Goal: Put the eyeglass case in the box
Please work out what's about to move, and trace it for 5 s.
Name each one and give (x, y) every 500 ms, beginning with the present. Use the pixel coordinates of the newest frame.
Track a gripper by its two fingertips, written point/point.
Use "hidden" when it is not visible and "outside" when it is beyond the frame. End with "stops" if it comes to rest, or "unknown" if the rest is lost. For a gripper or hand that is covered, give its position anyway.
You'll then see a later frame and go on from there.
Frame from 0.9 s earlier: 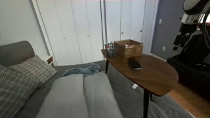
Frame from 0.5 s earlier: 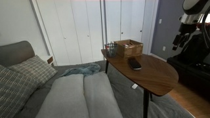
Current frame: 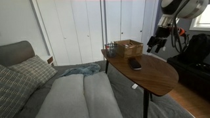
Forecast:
gripper: (156, 53)/(148, 53) (146, 59)/(137, 60) (143, 59)/(134, 59) (142, 61)/(132, 62) (139, 62)/(131, 63) (136, 60)/(130, 61) (131, 53)/(130, 53) (134, 54)/(130, 55) (141, 56)/(134, 58) stops

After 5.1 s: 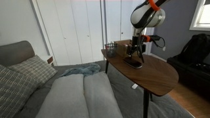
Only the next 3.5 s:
black eyeglass case: (133, 63) (133, 63) (132, 63) (129, 57) (124, 43) (128, 40) (131, 37) (127, 40)
gripper: (140, 58)/(130, 59) (138, 61)/(128, 64) (135, 63)/(128, 65) (129, 57)/(123, 58) (126, 44)/(120, 45) (129, 42)/(123, 42) (133, 38)/(126, 37) (129, 41)/(123, 40)

